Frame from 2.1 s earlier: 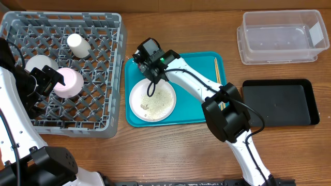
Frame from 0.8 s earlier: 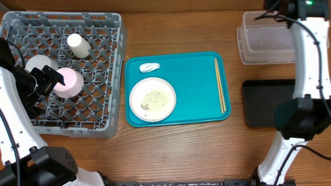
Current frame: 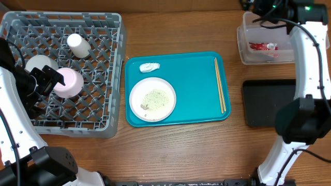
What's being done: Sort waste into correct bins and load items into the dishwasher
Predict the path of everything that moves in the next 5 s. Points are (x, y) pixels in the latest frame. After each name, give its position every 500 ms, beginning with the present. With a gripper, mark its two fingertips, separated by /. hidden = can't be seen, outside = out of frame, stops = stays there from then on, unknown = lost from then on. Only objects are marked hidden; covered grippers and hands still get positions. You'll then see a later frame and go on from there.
crumpled white napkin: (149, 67) (149, 67) hidden hidden hidden hidden hidden hidden hidden (278, 30) (278, 30)
robot's left gripper: (47, 111)/(65, 85) (47, 111)/(65, 85) (47, 111)/(65, 85) (47, 111)/(65, 85) (47, 111)/(65, 85) (47, 111)/(65, 85) (47, 111)/(65, 85) (47, 111)/(65, 85) (47, 111)/(65, 85) (47, 111)/(65, 85) (107, 99)/(124, 79)
robot's right gripper: (234, 0)/(254, 7) (156, 42)/(178, 36) (140, 62)/(160, 52) (140, 72)/(158, 64) (150, 67)/(153, 65) outside (265, 12)/(289, 22) (285, 5)/(312, 18) outside outside outside

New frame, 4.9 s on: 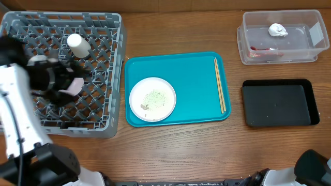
wooden chopstick: (219, 86) (219, 86) (219, 86) (219, 86) (219, 86) (219, 86) (219, 86) (210, 83) (200, 80) hidden hidden
robot's left gripper: (85, 97)/(101, 75) (187, 111)/(214, 108) (191, 104)/(217, 100) (208, 73)/(236, 70) (203, 86)/(220, 85) (204, 87)/(220, 86) (205, 89)/(221, 87) (205, 91)/(218, 90) (207, 91)/(207, 91) (155, 49)/(155, 49) (116, 47)/(116, 47)

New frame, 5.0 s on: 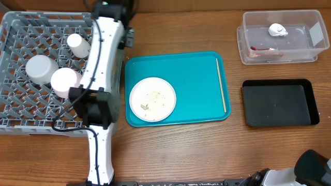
wooden chopstick: hidden (112, 49) (112, 50) hidden hidden hidden hidden (108, 63) stops
wooden chopstick: (221, 85) (221, 85) (221, 85) (221, 85) (221, 85) (221, 85) (221, 85) (221, 85) (215, 86) (201, 82) (141, 57)
robot's left gripper: (116, 47)/(116, 47) (113, 54)/(113, 54) (112, 55)/(113, 55) (100, 55)/(114, 56) (155, 39)/(158, 37) (215, 70)/(236, 75) (209, 75)/(225, 74) (209, 84)/(223, 81) (213, 85)/(214, 85) (200, 80)/(200, 80) (138, 43)/(138, 43)

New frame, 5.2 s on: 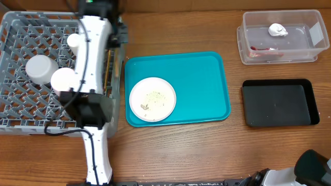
wooden chopstick: (117, 48) (103, 49) hidden hidden hidden hidden hidden hidden hidden hidden hidden
robot's left gripper: (115, 47)/(115, 47) (105, 51)/(105, 51) (104, 48)/(108, 48) (94, 53)/(119, 51) (127, 34)/(146, 26) (128, 52)/(156, 50) (70, 53)/(97, 42) stops
robot's right gripper: outside outside outside outside outside outside outside outside (215, 56)/(239, 70) (177, 79)/(202, 80) (169, 96)/(182, 96)

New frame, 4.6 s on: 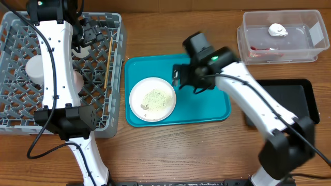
pale pink plate: (153, 100) (153, 100) (153, 100) (164, 99) (177, 97) (191, 96) (199, 95) stops
rice and food scraps: (155, 100) (155, 100) (155, 100) (166, 101) (179, 100) (193, 98) (201, 97) stops
robot's right gripper: (173, 84)/(198, 85) (168, 97)/(182, 98) (175, 100)/(186, 100) (183, 100)/(188, 100) (216, 95)/(221, 95) (212, 79)/(222, 79) (172, 97)/(183, 93) (172, 109)/(180, 105) (176, 107)/(181, 105) stops

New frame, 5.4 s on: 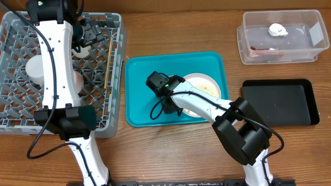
pale pink plate: (198, 95) (210, 88) (221, 82) (241, 76) (262, 77) (271, 79) (271, 82) (274, 84) (279, 86) (282, 87) (282, 84)
rice and food scraps: (201, 97) (211, 91) (221, 86) (238, 82) (257, 86) (266, 91) (270, 95) (272, 100) (273, 106) (274, 110) (277, 109)
robot's right gripper: (178, 106)/(179, 105) (188, 104)/(188, 104) (198, 94)/(198, 94) (218, 85)/(219, 85) (237, 74)/(237, 74) (258, 66)/(258, 66) (257, 63)/(257, 63) (268, 65)/(268, 65) (272, 61)/(272, 62) (283, 65)/(283, 65) (282, 63)/(282, 63)

